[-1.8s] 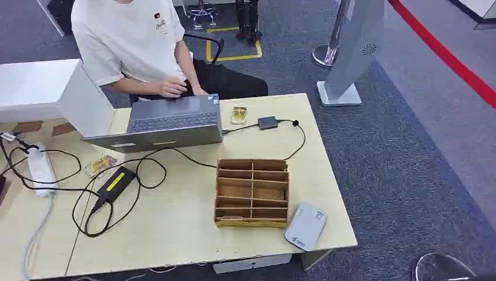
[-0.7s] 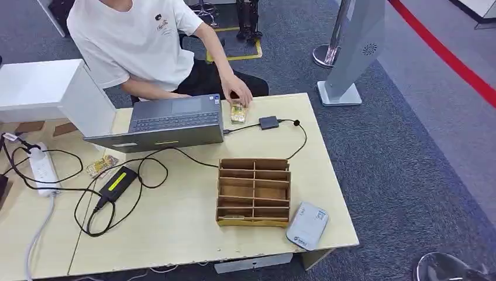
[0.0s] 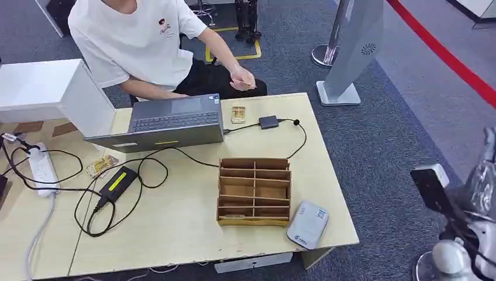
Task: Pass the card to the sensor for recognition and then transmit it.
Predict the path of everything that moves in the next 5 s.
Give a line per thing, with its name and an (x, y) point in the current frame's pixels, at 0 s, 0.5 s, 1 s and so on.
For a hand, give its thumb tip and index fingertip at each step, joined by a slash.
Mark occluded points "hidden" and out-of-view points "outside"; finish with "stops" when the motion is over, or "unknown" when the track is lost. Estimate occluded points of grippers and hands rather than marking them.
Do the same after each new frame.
yellow printed card: (243, 84) (276, 81) (308, 79) (341, 76) (346, 105) (348, 140) (326, 180) (305, 196) (299, 209) (302, 220) (304, 229)
five-fingered robot hand: (487, 130)/(495, 129) (441, 113)/(446, 109) (394, 97)/(396, 89) (347, 80)/(346, 69) (348, 109)/(349, 100) (347, 143)/(348, 135) (326, 183)/(326, 176) (307, 201)/(306, 193) (301, 213)/(300, 206) (302, 223)/(302, 216) (303, 232)/(303, 225)
human hand on the right: (236, 81)/(250, 87) (267, 78)/(281, 82) (298, 75)/(312, 76) (329, 71)/(343, 71) (255, 86)/(265, 88) (195, 99)/(201, 102) stops
human hand on the left: (184, 95)/(191, 99) (180, 96)/(185, 100) (175, 96)/(180, 101) (170, 96)/(175, 102) (175, 95)/(182, 100) (183, 95)/(189, 99) (194, 92)/(200, 96) stops

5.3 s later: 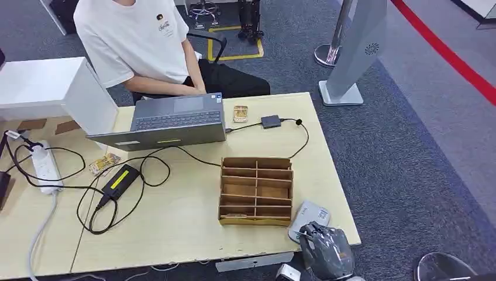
yellow printed card: (305, 234) (310, 219) (314, 188) (310, 121) (278, 82) (254, 91) (245, 103) (239, 112) (236, 117) (238, 115) (240, 112)
light gray card reader: (309, 224) (317, 213) (319, 210) stops
five-fingered robot hand: (303, 238)/(303, 230) (309, 223)/(310, 215) (314, 192)/(315, 184) (311, 126)/(312, 117) (279, 86)/(280, 76) (265, 104)/(265, 60) (269, 151)/(271, 103) (278, 201)/(280, 158) (280, 229)/(281, 190) (273, 224)/(269, 184) (267, 220)/(262, 180)
human hand on the right: (197, 98)/(204, 102) (197, 98)/(204, 102) (203, 94)/(209, 98) (232, 82)/(238, 84) (254, 93)/(267, 77) (239, 92)/(246, 95) (232, 100)/(239, 108) (229, 111)/(239, 118) (229, 116)/(241, 122) (231, 115)/(244, 119) (225, 103)/(238, 106)

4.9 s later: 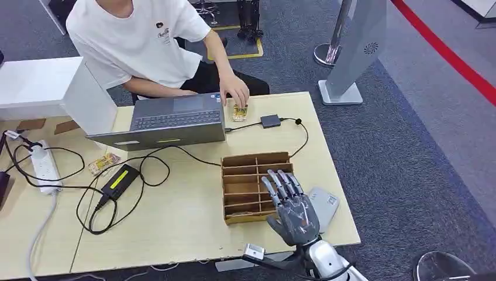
yellow printed card: (241, 213) (241, 213) (241, 213) (241, 213) (241, 213) (241, 213) (241, 213) (243, 213) (243, 211) (243, 200) (250, 155)
five-fingered robot hand: (269, 218)/(263, 179) (262, 225)/(256, 186) (252, 229)/(245, 189) (246, 228)/(238, 188) (243, 227)/(236, 187) (243, 228)/(236, 187) (243, 230)/(237, 189) (244, 219)/(240, 205) (243, 215)/(240, 207) (242, 204)/(242, 196) (249, 160)/(246, 151)
human hand on the right: (225, 104)/(239, 107) (224, 98)/(233, 101) (225, 96)/(231, 99) (226, 96)/(232, 99) (226, 96)/(232, 99) (226, 96)/(232, 99) (226, 96)/(232, 99) (226, 96)/(232, 99) (226, 96)/(232, 99) (246, 82)/(250, 88) (239, 99)/(254, 106)

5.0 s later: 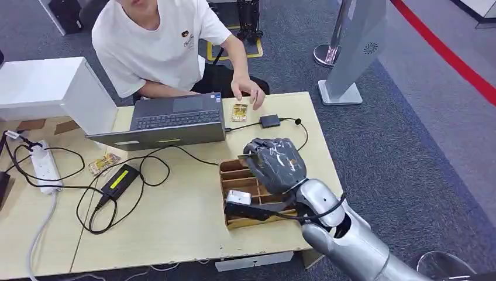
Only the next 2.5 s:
yellow printed card: (250, 155) (249, 95) (246, 93) (243, 98) (242, 107) (245, 106)
five-fingered robot hand: (249, 160)/(246, 151) (249, 103)/(248, 93) (250, 106)/(246, 78) (269, 107)/(262, 65) (366, 109)/(370, 68) (470, 116)/(493, 82)
human hand on the right: (239, 99)/(254, 106) (226, 110)/(253, 93) (230, 100)/(250, 93) (232, 101)/(249, 101) (235, 108)/(251, 112) (239, 103)/(252, 110)

